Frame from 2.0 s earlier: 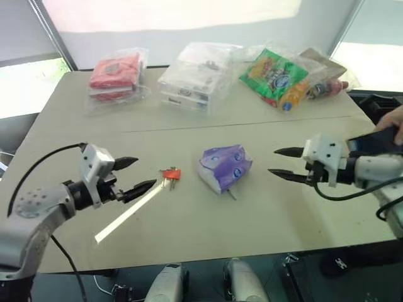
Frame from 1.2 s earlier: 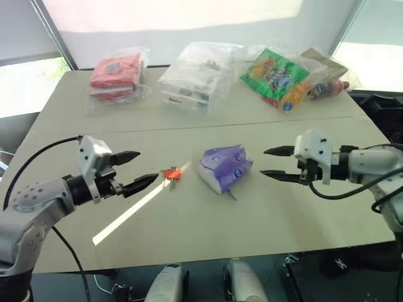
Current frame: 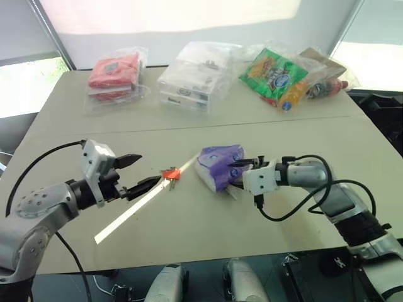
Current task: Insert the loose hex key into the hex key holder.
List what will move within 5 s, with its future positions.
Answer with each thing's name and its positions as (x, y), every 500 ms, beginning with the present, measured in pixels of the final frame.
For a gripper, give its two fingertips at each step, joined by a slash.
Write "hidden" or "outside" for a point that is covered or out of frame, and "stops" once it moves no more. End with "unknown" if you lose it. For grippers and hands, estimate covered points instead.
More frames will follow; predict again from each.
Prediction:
purple tissue pack: (221, 167) (219, 162) (244, 146) (241, 146) (240, 146) (240, 146) (240, 145) (250, 143) (306, 147) (362, 151) (368, 152)
left gripper: (142, 156)/(162, 176) (141, 155)/(161, 176) (142, 154)/(162, 175) (144, 152)/(164, 172) (144, 153)/(164, 173) (144, 155)/(164, 176) (146, 156)/(166, 176) (146, 154)/(166, 175) (148, 154)/(168, 174) (151, 153)/(170, 174) (148, 155)/(167, 175)
right gripper: (228, 165)/(228, 182) (226, 172)/(227, 176) (283, 115)/(276, 135) (285, 114)/(266, 130) (264, 128)/(246, 150) (246, 147)/(231, 170) (247, 148)/(235, 168) (258, 151)/(254, 159) (308, 150)/(307, 160) (357, 149)/(361, 161) (276, 122)/(260, 139)

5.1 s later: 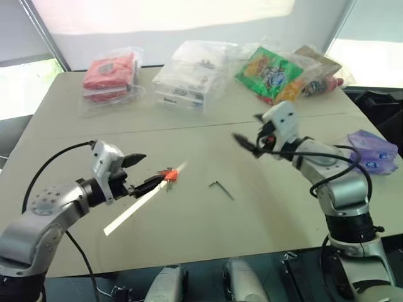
orange hex key holder: (167, 176) (167, 176) (167, 176) (166, 176) (172, 162) (185, 133) (182, 130) (179, 139) (179, 141) stops
left gripper: (147, 155)/(166, 175) (126, 165)/(146, 183) (120, 169)/(141, 186) (120, 171)/(142, 189) (127, 165)/(148, 183) (145, 146)/(165, 164) (168, 130)/(183, 150) (173, 134)/(190, 156) (175, 135)/(189, 152) (178, 136)/(189, 147) (178, 138)/(189, 146)
right gripper: (254, 116)/(232, 134) (198, 156)/(190, 181) (182, 161)/(177, 187) (175, 162)/(170, 183) (178, 155)/(177, 166) (192, 127)/(192, 139) (191, 122)/(191, 135) (188, 130)/(190, 143) (187, 133)/(189, 146) (187, 135)/(189, 148) (189, 134)/(191, 150)

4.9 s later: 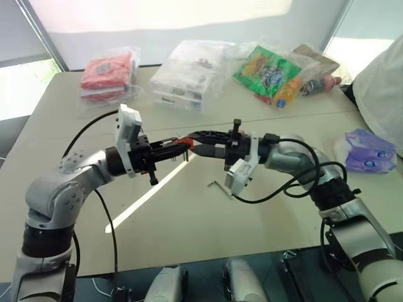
orange hex key holder: (180, 144) (177, 142) (173, 144) (169, 145) (167, 144) (169, 138) (174, 127) (177, 123) stops
loose metal hex key: (222, 189) (222, 189) (222, 189) (222, 189) (222, 188) (223, 137) (199, 90) (187, 83) (183, 90) (181, 93) (180, 93)
left gripper: (178, 138)/(190, 146) (176, 137)/(188, 144) (172, 140)/(183, 146) (168, 141)/(178, 147) (166, 139)/(177, 146) (168, 134)/(179, 140) (173, 123)/(184, 128) (176, 119)/(187, 124) stops
right gripper: (188, 135)/(190, 148) (197, 128)/(197, 157) (222, 157)/(214, 181) (225, 170)/(215, 192) (219, 178)/(214, 185) (218, 126)/(217, 128) (198, 74)/(196, 77) (186, 67)/(183, 70) (182, 74)/(180, 77) (180, 77)/(178, 80) (179, 77)/(176, 80)

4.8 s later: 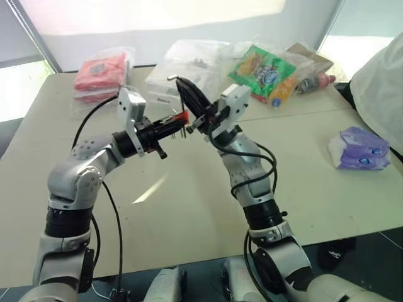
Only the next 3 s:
orange hex key holder: (177, 120) (177, 120) (177, 119) (183, 119) (203, 137) (218, 161) (215, 172)
loose metal hex key: (179, 93) (180, 94) (180, 95) (189, 110) (211, 137) (225, 160) (222, 169)
left gripper: (176, 116)/(186, 121) (175, 116)/(186, 121) (174, 115)/(185, 120) (179, 115)/(191, 119) (202, 133)/(211, 136) (220, 157)/(226, 159) (219, 164)/(225, 164)
right gripper: (178, 77)/(176, 80) (180, 77)/(177, 80) (182, 80)/(176, 84) (216, 110)/(203, 122) (252, 133)/(235, 149) (265, 138)/(246, 153) (261, 138)/(242, 155)

